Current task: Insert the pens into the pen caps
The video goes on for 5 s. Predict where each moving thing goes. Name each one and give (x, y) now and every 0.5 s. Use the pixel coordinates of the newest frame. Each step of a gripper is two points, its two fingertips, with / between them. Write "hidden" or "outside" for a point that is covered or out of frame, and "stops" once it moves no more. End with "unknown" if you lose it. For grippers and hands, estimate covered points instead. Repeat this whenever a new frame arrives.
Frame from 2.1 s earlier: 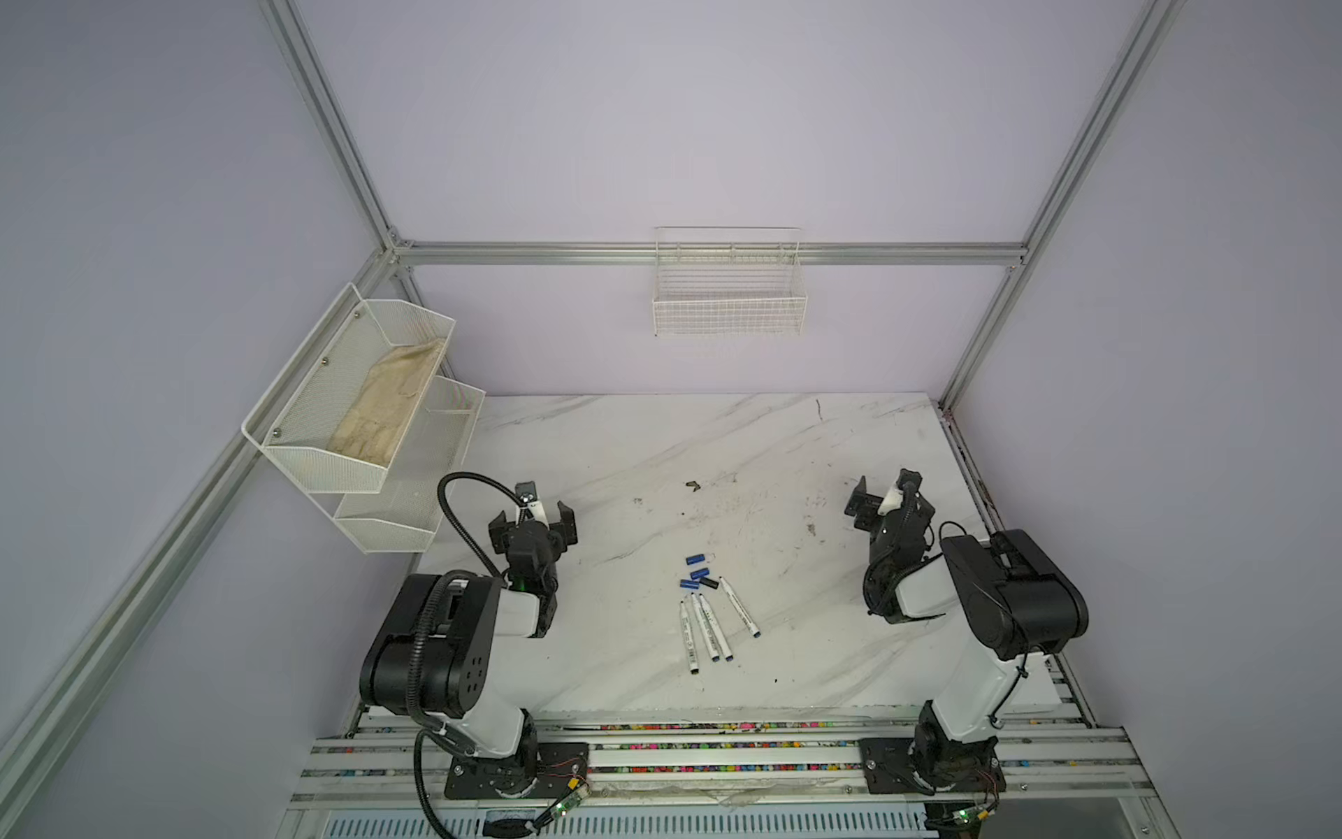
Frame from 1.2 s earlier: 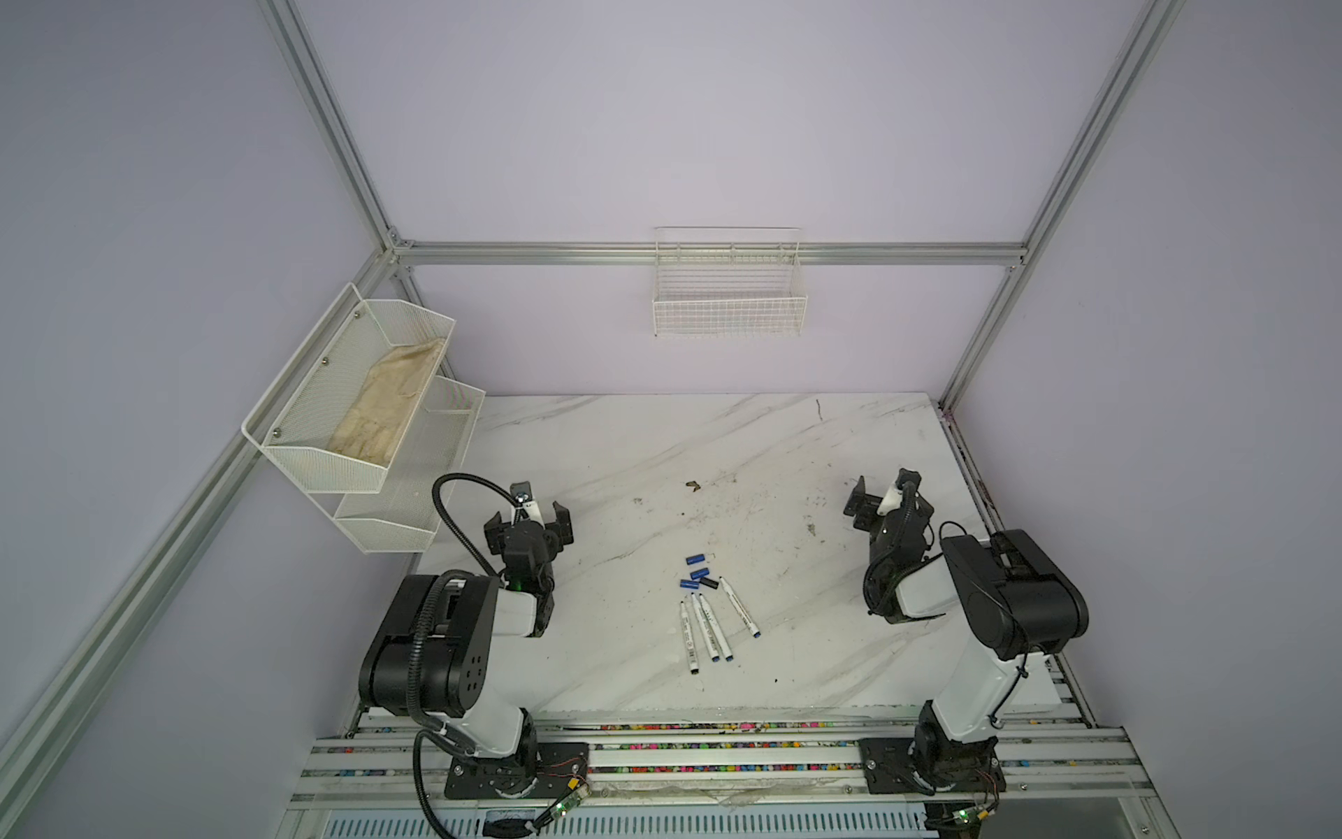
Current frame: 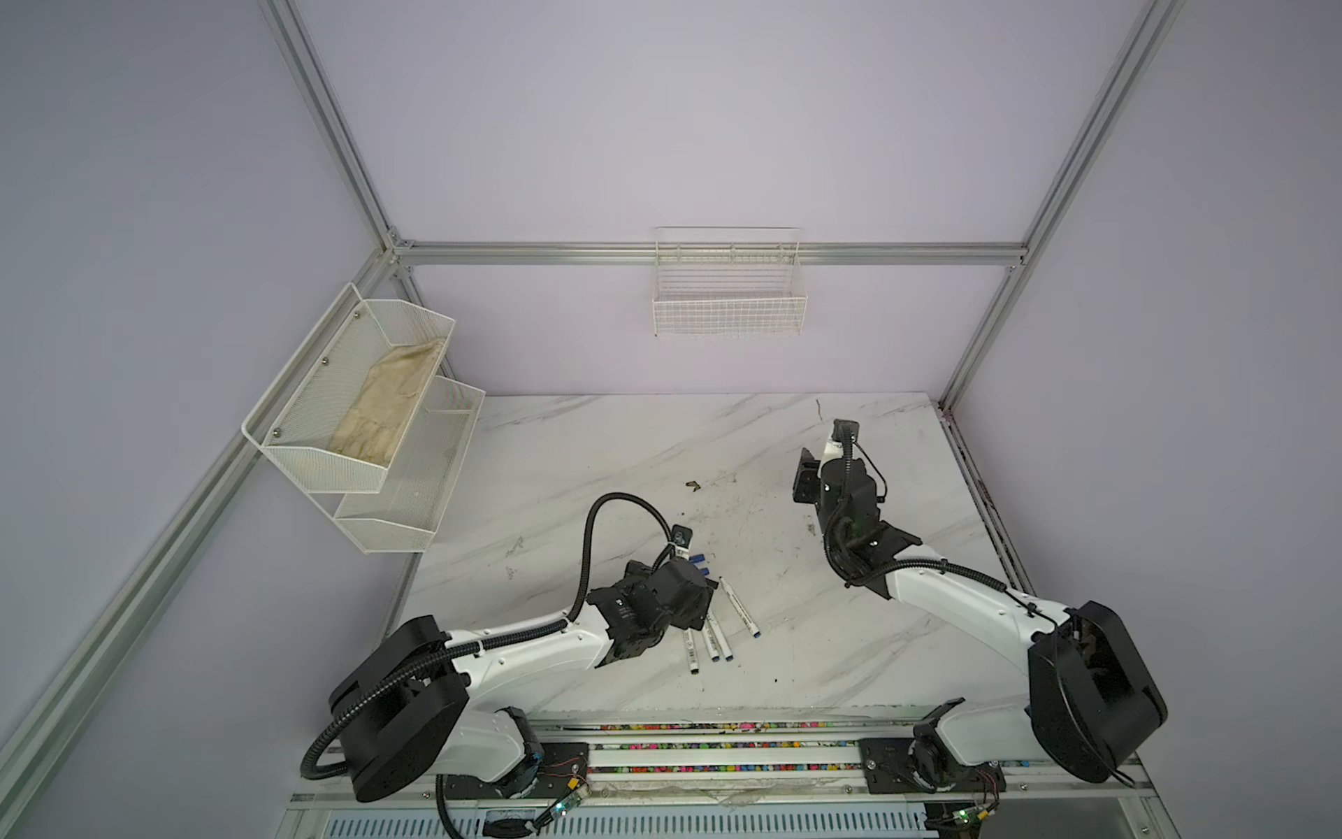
white marker pen with black tip: (688, 636) (688, 636) (688, 636) (682, 637) (674, 639) (667, 609) (669, 514) (677, 485) (698, 469) (718, 455) (726, 449)
robot's left gripper: (651, 572)/(702, 591) (661, 605)/(709, 633) (666, 605)/(711, 624) (660, 617)/(701, 631) (663, 628)/(679, 634) (666, 610)/(670, 611) (668, 497)/(672, 496) (675, 469)/(679, 469) (687, 471)/(691, 471) (657, 470)/(688, 476) (693, 506)/(723, 518)
robot's right gripper: (804, 449)/(833, 452) (795, 454)/(825, 456) (793, 457)/(823, 458) (790, 459)/(819, 460) (793, 457)/(823, 458) (784, 444)/(813, 445) (713, 456)/(734, 446) (685, 500)/(698, 486) (681, 494)/(684, 491) (711, 461)/(715, 459) (720, 452)/(724, 450)

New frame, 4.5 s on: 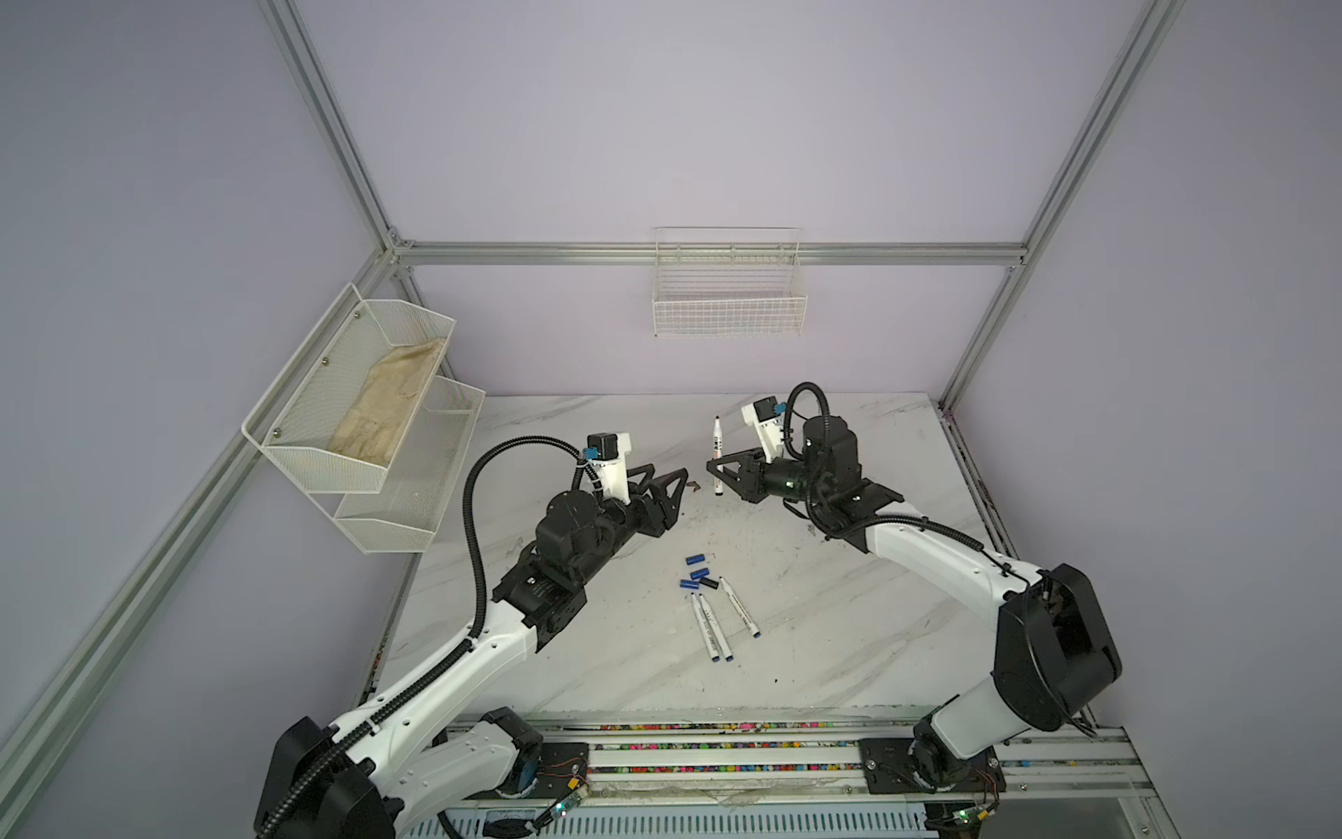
white marker pen with black tip: (717, 455) (725, 449) (733, 443) (730, 445) (730, 445) (734, 451) (734, 468) stops
robot's left gripper: (657, 469)/(688, 474) (692, 504)/(722, 516) (709, 484)/(736, 497) (725, 473)/(744, 482) (739, 477)/(744, 479) (741, 487)/(746, 490) (739, 498)/(744, 501) (738, 504)/(743, 506) (718, 484)/(735, 493) (730, 490)/(744, 498) (740, 484)/(744, 486)

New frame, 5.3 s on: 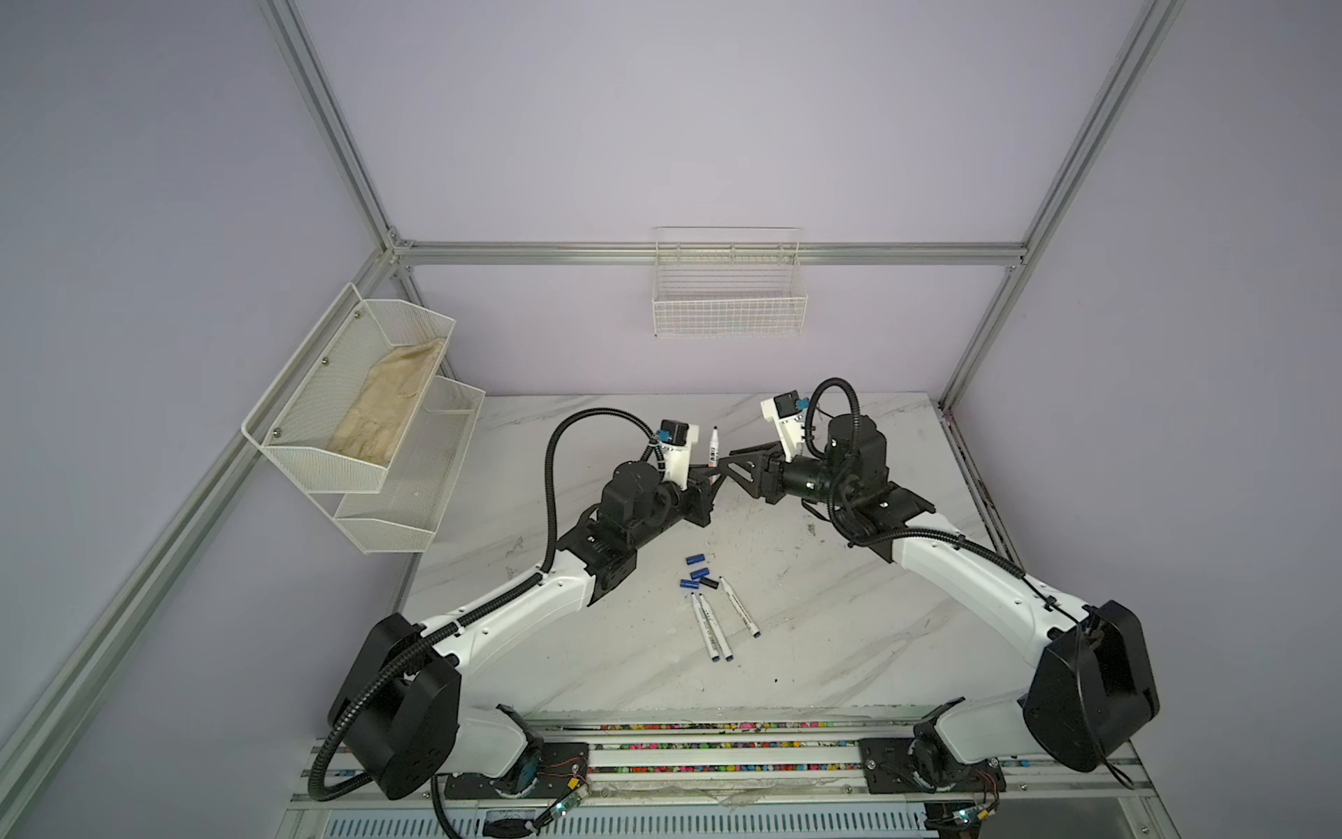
white marker pen with black tip: (713, 464) (640, 489) (637, 491) (637, 491) (639, 491) (645, 492) (683, 509) (715, 523) stops
black pen cap: (711, 583) (711, 583) hidden hidden hidden hidden hidden (716, 465) stops
robot's left gripper: (720, 468)/(725, 470) (646, 492)/(651, 490) (643, 495)/(649, 494) (643, 494)/(649, 493) (644, 495)/(650, 494) (649, 496)/(654, 496) (693, 512)/(699, 513) (724, 527)/(729, 530) stops
robot's right gripper: (720, 462)/(731, 455) (704, 554)/(715, 547) (700, 575)/(709, 568) (700, 582)/(708, 575) (702, 585)/(709, 578) (701, 583)/(706, 579) (730, 465)/(735, 463) (712, 462)/(716, 460) stops

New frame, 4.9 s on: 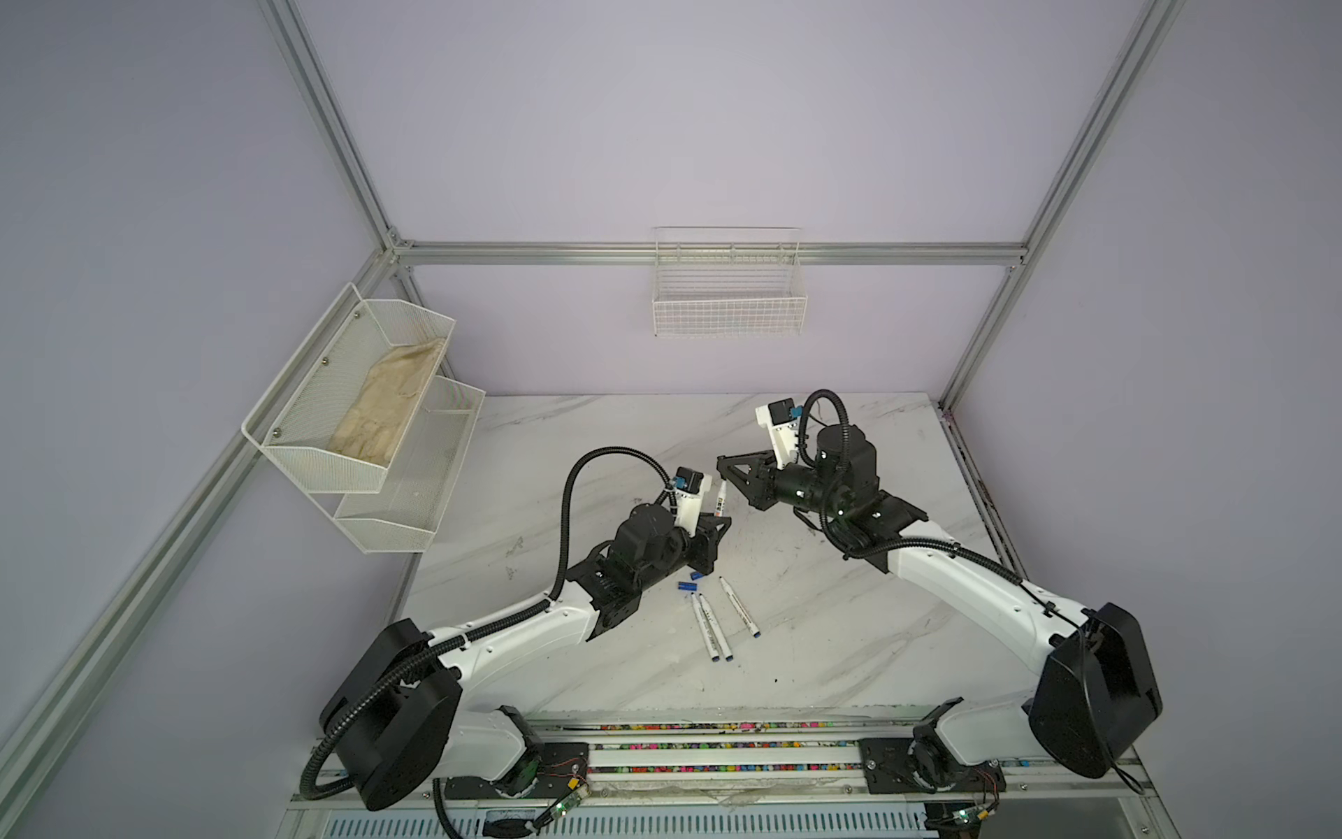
robot's left gripper: (725, 519)/(730, 522) (726, 513)/(731, 515) (732, 494)/(736, 496) (730, 482)/(735, 485) (714, 464)/(720, 467) (728, 491)/(733, 494) (729, 492)/(734, 496) (722, 500)/(727, 503) (721, 510)/(724, 513) (714, 506)/(718, 508) (706, 505)/(711, 507)
robot's right gripper: (720, 463)/(724, 461) (719, 466)/(723, 464) (723, 457)/(726, 454) (724, 453)/(727, 451) (724, 470)/(737, 458) (712, 437)/(727, 426) (705, 447)/(709, 444) (706, 460)/(709, 458) (709, 468)/(712, 466) (700, 473)/(704, 470) (692, 475)/(696, 472)

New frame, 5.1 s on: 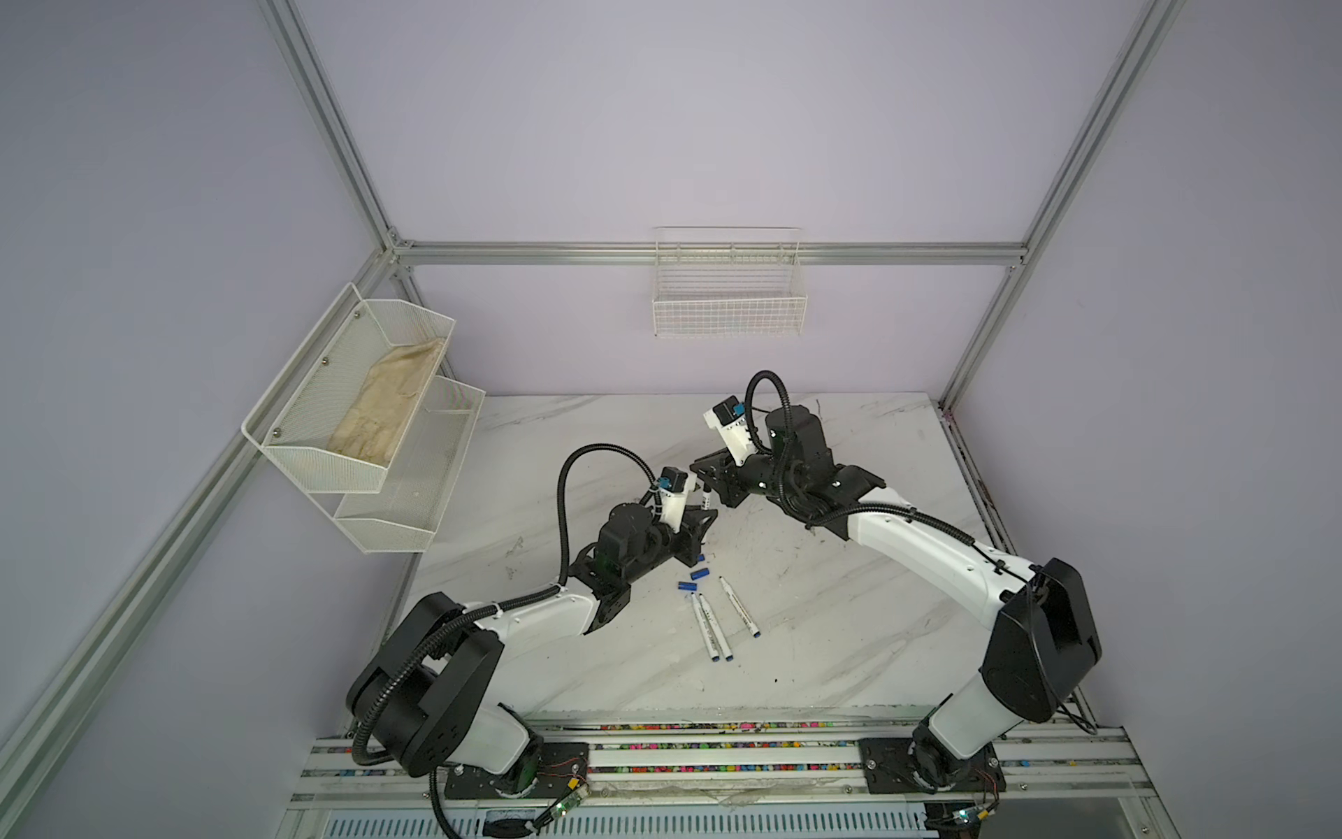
white marker pen with black tip: (700, 518) (702, 505) (708, 514) (689, 504) (668, 489) (674, 491) (674, 496) (673, 495) (683, 505) (690, 511) (692, 512)
black pen cap: (705, 482) (715, 472) (719, 481) (694, 472) (668, 458) hidden hidden hidden hidden (702, 487) (702, 487)
robot's left gripper: (708, 505)/(712, 507) (707, 496)/(711, 498) (707, 506)/(711, 509) (681, 476)/(686, 476) (666, 488)/(671, 489) (675, 490)/(681, 491) (673, 498)/(685, 498) (673, 498)/(696, 498) (671, 505)/(701, 507) (662, 510)/(696, 512) (663, 473)/(699, 469)
robot's right gripper: (692, 475)/(696, 472) (706, 462)/(709, 460) (703, 472)/(707, 469) (730, 466)/(743, 462) (741, 458)/(753, 457) (742, 464)/(755, 464) (743, 470)/(757, 470) (748, 483)/(763, 483) (751, 487)/(767, 487) (754, 493)/(770, 493) (724, 591)/(741, 583)

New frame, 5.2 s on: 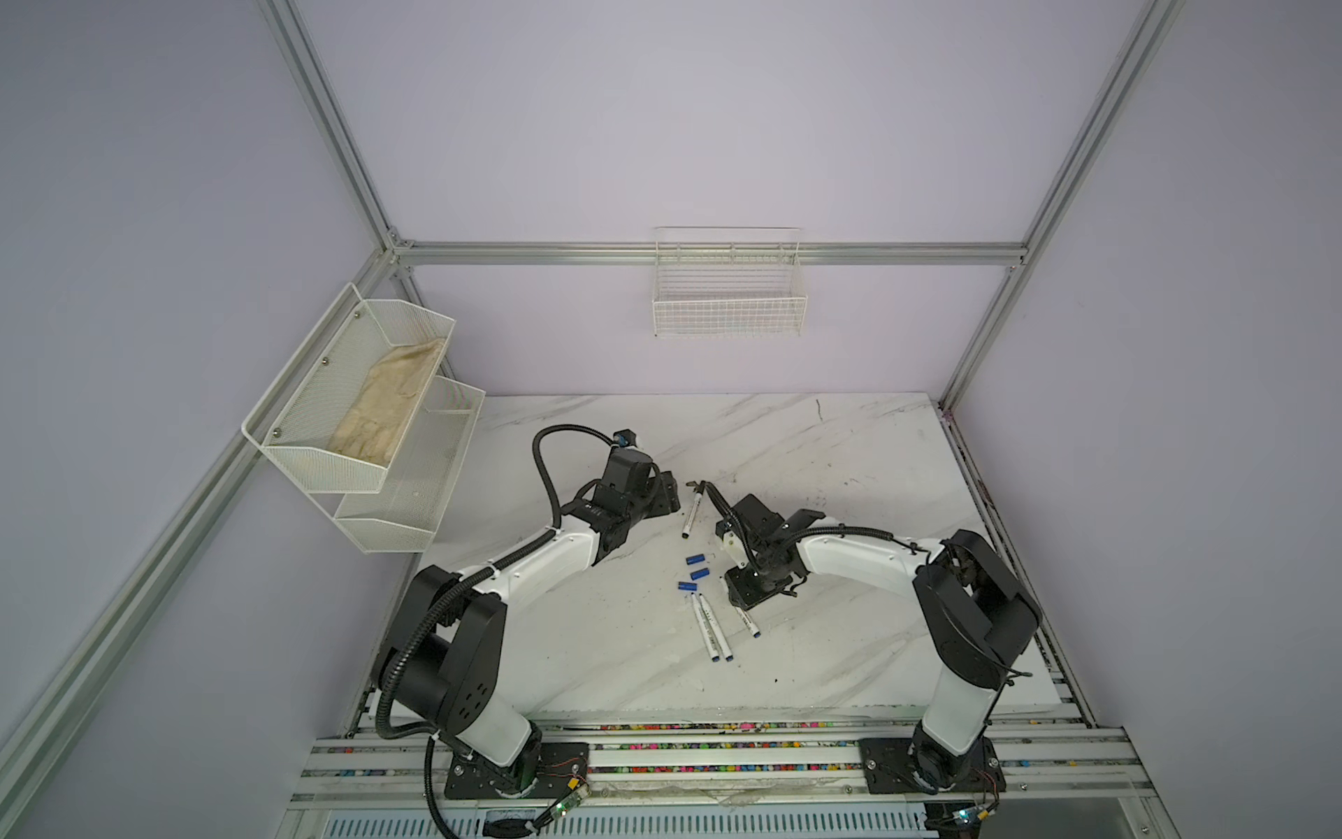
white marker pen: (740, 606) (745, 564) (751, 479) (732, 485) (723, 492) (723, 490) (686, 490) (610, 493) (608, 493) (612, 497) (617, 501)
blue pen cap: (694, 558) (694, 558) (694, 558) (694, 558) (694, 558) (694, 558) (694, 558) (694, 558) hidden hidden (721, 547)
robot's left gripper: (641, 491)/(677, 485) (633, 508)/(670, 502) (672, 500)/(706, 504) (715, 504)/(738, 515) (733, 511)/(745, 518) (743, 508)/(746, 509) (671, 484)/(677, 483) (627, 503)/(633, 502) (625, 504)/(631, 502) (629, 510)/(635, 508) (633, 513)/(638, 511)
robot's right gripper: (731, 601)/(747, 593) (731, 593)/(736, 590) (743, 469)/(748, 468) (726, 480)/(730, 478) (721, 490)/(724, 487) (723, 489)/(726, 486) (711, 517)/(729, 507) (688, 559)/(713, 546) (684, 557)/(710, 544) (701, 560)/(727, 547) (728, 546)/(757, 538)

